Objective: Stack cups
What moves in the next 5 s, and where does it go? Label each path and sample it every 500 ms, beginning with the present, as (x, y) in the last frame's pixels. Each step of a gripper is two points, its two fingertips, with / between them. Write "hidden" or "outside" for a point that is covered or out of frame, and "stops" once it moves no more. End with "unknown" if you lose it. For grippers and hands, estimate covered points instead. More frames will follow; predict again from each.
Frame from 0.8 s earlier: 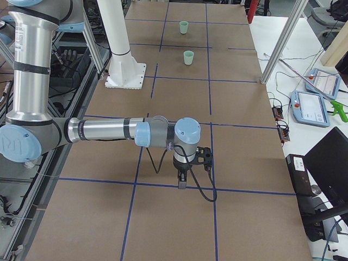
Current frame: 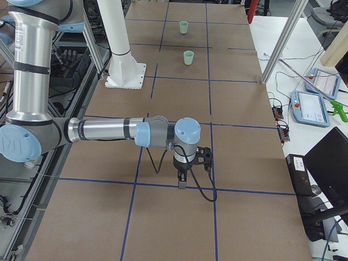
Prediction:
light green cup: (184, 27) (184, 27) (184, 27) (184, 27) (184, 27) (188, 25) (193, 22) (196, 26) (195, 36) (193, 42) (191, 48)
right gripper: outside outside (187, 13)/(187, 10) (186, 19)/(186, 16) (185, 24)/(185, 22) (189, 22)/(189, 20) (193, 19)/(193, 17) (195, 22)/(195, 21) (194, 31)/(195, 29) (192, 36)/(194, 33) (190, 40)/(192, 36)

